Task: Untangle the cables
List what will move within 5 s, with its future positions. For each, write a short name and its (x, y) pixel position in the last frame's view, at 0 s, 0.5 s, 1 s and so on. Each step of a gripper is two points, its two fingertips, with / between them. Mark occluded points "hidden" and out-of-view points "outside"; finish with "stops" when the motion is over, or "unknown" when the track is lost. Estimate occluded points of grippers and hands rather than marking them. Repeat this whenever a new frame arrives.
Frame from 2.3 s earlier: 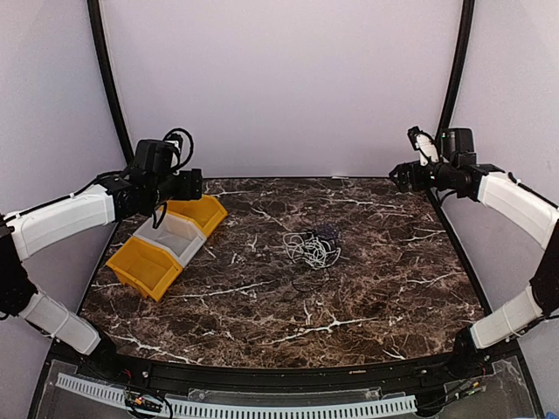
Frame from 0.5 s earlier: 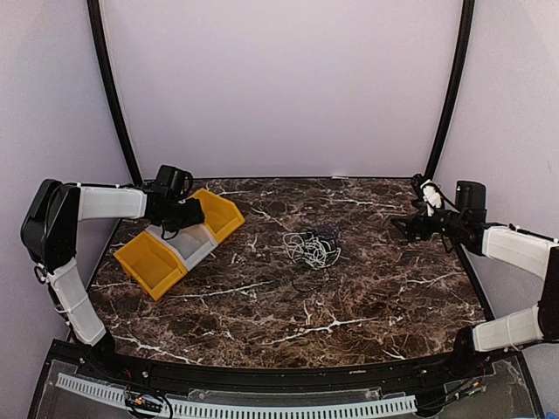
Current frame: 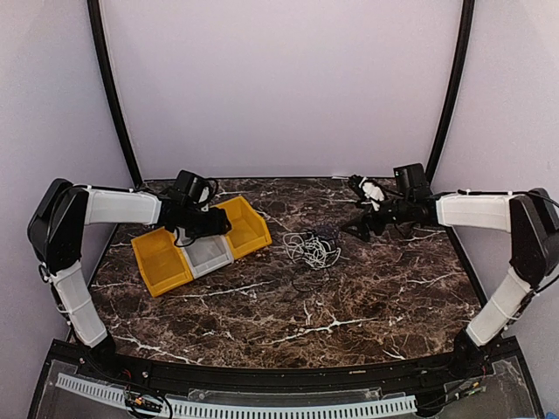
white cable: (311, 251) (311, 251) (312, 297) (316, 307) stops
dark cable bundle: (322, 237) (322, 237) (315, 275) (314, 285) stops
thin black cable: (314, 244) (314, 244) (308, 280) (307, 290) (307, 290) (307, 290) (307, 290) (307, 290) (311, 281) (311, 272) (310, 262)
robot's left gripper: (212, 231)/(230, 228) (191, 197)/(214, 191) (200, 222)/(219, 219) (245, 260)/(259, 268) (276, 293)/(284, 300) (298, 286)/(309, 289) (292, 295)/(304, 296) (303, 286)/(303, 286) (310, 268)/(310, 268) (316, 231)/(316, 231) (313, 230)/(317, 234)
robot's right gripper: (342, 228)/(356, 206) (318, 229)/(325, 215) (313, 302)/(308, 281) (335, 285)/(329, 254) (346, 279)/(345, 254) (345, 284)/(344, 263) (346, 287)/(344, 266) (347, 289)/(345, 267) (341, 280)/(339, 257) (324, 252)/(322, 229) (317, 224)/(316, 224)

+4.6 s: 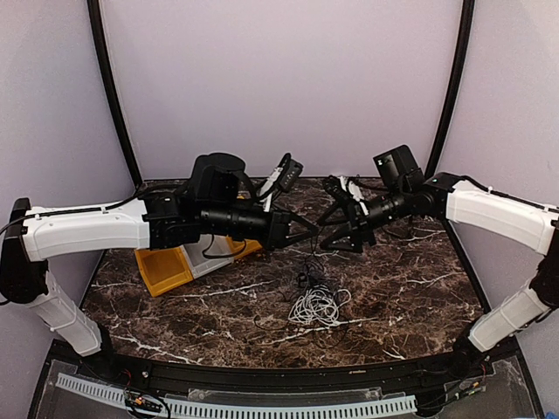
dark cable bundle: (314, 282) (314, 283) (314, 284) (314, 284) (314, 284) (311, 284) (309, 283) (307, 284) (304, 286) stops
thin black cable: (310, 270) (310, 260) (312, 248) (312, 246) (309, 241) (291, 234) (265, 196) (159, 110) (128, 119) (145, 170) (141, 180)
robot's left gripper: (316, 232)/(316, 232) (307, 229)/(319, 237) (307, 222)/(319, 233) (318, 221)/(320, 223) (316, 216)/(316, 216) (289, 211)/(289, 211) (260, 179)/(260, 179) (153, 30)/(153, 30) (125, 75)/(125, 75) (126, 137)/(126, 137) (134, 141)/(134, 141)
robot's right gripper: (321, 247)/(319, 225) (316, 215)/(316, 214) (315, 190)/(315, 190) (314, 188)/(314, 188) (324, 205)/(322, 187) (307, 264)/(307, 244) (298, 290)/(299, 283) (298, 294)/(300, 287) (301, 279)/(304, 263) (334, 238)/(338, 210) (348, 267)/(353, 239)

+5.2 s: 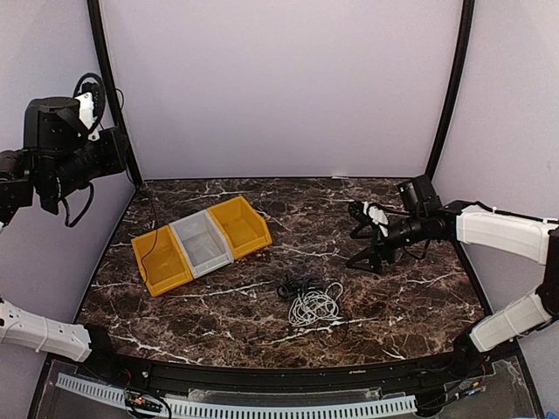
thin black cable: (142, 185) (141, 171) (148, 184) (159, 203) (164, 223) (162, 237) (157, 257) (155, 264) (158, 263) (160, 276) (161, 275)
robot's left gripper: (127, 141)/(127, 140) (132, 114)/(132, 114) (130, 121)/(130, 121) (134, 154)/(134, 154) (148, 214)/(148, 214) (136, 212)/(136, 212) (121, 233)/(121, 233) (143, 220)/(143, 220) (154, 224)/(155, 224) (164, 256)/(164, 256) (159, 257)/(173, 256)
robot's right gripper: (347, 264)/(352, 237) (347, 265)/(351, 237) (347, 265)/(351, 238) (347, 267)/(351, 240) (346, 270)/(350, 243) (346, 274)/(349, 247) stops

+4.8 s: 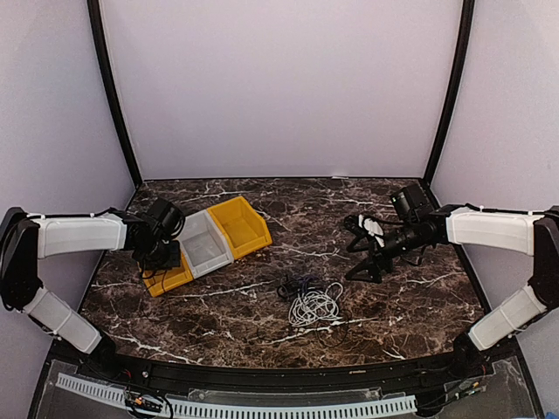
thin black cable: (161, 279) (161, 271) (161, 275) (161, 278) (161, 277) (159, 270) (155, 262) (155, 261) (155, 260) (158, 264) (159, 266)
robot's left gripper: (167, 262)/(169, 262) (150, 240)/(169, 236) (168, 276)/(186, 277) (167, 299)/(180, 301) (176, 298)/(177, 298) (174, 260)/(174, 260) (170, 232)/(170, 232) (172, 233)/(172, 233) (157, 242)/(157, 242) (163, 250)/(163, 250) (156, 253)/(164, 252)

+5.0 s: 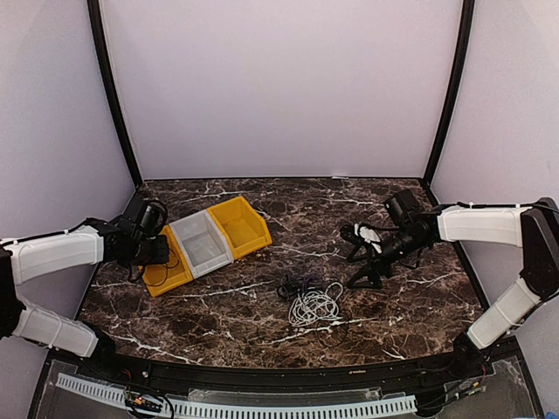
robot's left gripper: (155, 253)/(164, 252) (145, 216)/(162, 213) (161, 260)/(179, 257) (172, 296)/(186, 295) (177, 298)/(185, 298) (186, 286)/(187, 286) (169, 246)/(170, 246) (162, 256)/(162, 256) (159, 258)/(161, 258) (147, 238)/(162, 232) (152, 243)/(168, 239)

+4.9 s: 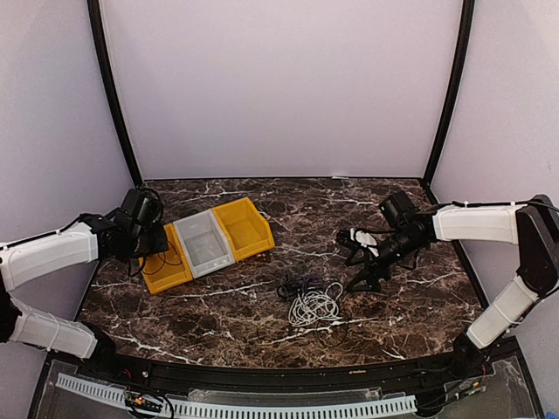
thin black cable: (160, 258) (160, 261) (160, 266) (161, 269) (162, 270) (162, 262) (163, 255) (160, 251) (159, 256) (160, 254) (160, 247)
robot's left gripper: (149, 242)/(164, 238) (151, 231)/(171, 227) (147, 228)/(163, 224) (141, 272)/(153, 269) (141, 277)/(153, 275) (151, 266)/(151, 266) (151, 226)/(151, 226) (146, 217)/(146, 217) (135, 217)/(135, 217) (146, 226)/(146, 226) (147, 225)/(147, 225)
robot's right gripper: (347, 290)/(346, 265) (347, 290)/(346, 265) (346, 292)/(345, 266) (342, 298)/(340, 273) stops

